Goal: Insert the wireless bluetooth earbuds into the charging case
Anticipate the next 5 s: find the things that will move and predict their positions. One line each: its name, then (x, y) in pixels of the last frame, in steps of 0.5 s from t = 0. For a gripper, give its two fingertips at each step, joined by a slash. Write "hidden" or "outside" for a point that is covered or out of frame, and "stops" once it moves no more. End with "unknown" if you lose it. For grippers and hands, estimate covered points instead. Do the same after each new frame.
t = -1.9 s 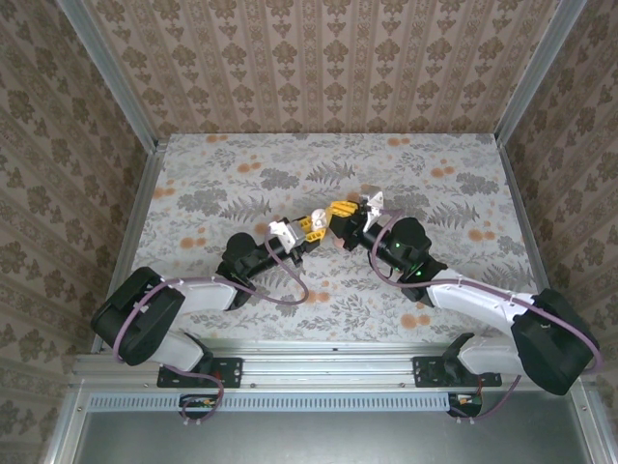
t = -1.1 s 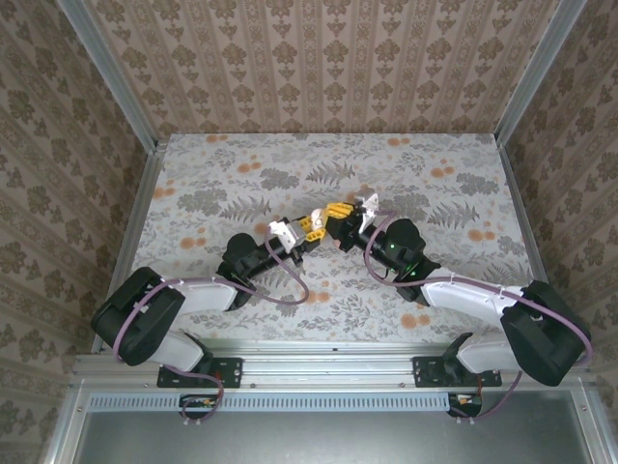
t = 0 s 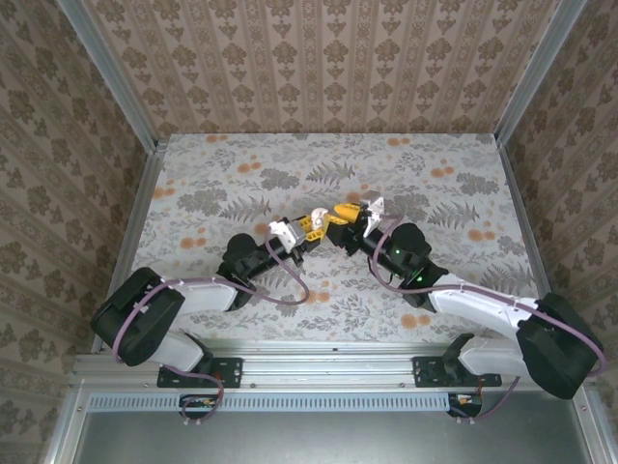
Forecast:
white charging case: (319, 218) (316, 221) (316, 226) (320, 235) stops
robot's left gripper: (321, 222)/(324, 227) (317, 224)/(321, 230) (317, 229)/(320, 235) (321, 238)/(323, 245) stops
robot's right gripper: (325, 216)/(335, 208) (339, 219)/(357, 205) (343, 243)/(359, 215) (337, 256)/(340, 225) (330, 256)/(327, 227) (326, 256)/(321, 232) (331, 256)/(326, 232) (336, 253)/(335, 230) (330, 245)/(328, 224) (324, 245)/(322, 232) (323, 242)/(322, 235)

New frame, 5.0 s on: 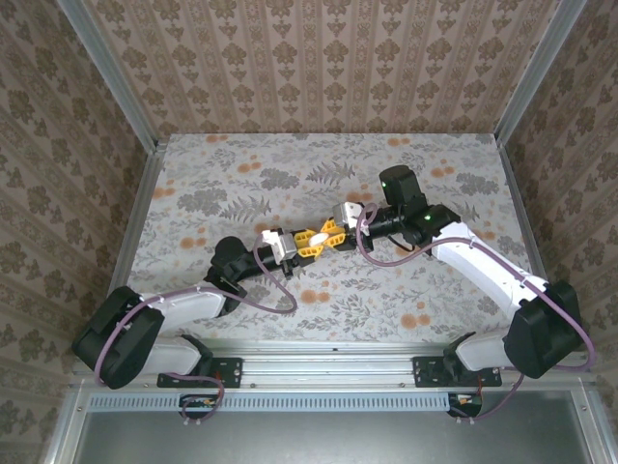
white charging case: (319, 239) (318, 238) (325, 239) (337, 239) (350, 240) (359, 240) (362, 240) (364, 241) stops
robot's left gripper: (321, 240)/(323, 246) (318, 232)/(325, 251) (314, 226)/(323, 249) (303, 226)/(317, 250) (291, 229)/(312, 251) (278, 230)/(304, 245) (267, 238)/(297, 250) stops
robot's right gripper: (323, 242)/(322, 235) (323, 240)/(322, 234) (329, 240)/(329, 234) (346, 239)/(346, 232) (359, 235)/(360, 230) (363, 240)/(365, 236) (367, 242)/(369, 239) (367, 241)/(369, 239) (365, 235)/(368, 233) (366, 236)/(372, 233) (368, 238)/(375, 233)

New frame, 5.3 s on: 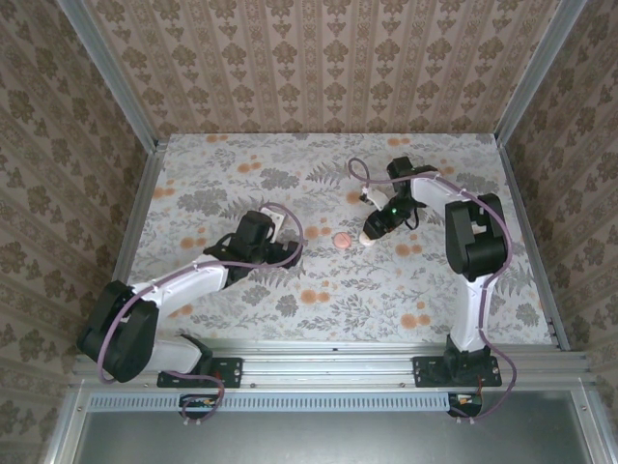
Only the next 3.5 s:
robot's left gripper: (265, 236)/(295, 247) (240, 216)/(274, 222) (177, 224)/(212, 220) (173, 227)/(207, 222) (179, 226)/(213, 222) stops
robot's right gripper: (367, 236)/(375, 231) (373, 224)/(385, 215) (390, 233)/(418, 223) (408, 224)/(442, 220) (405, 219)/(438, 215) (411, 214)/(444, 213) stops

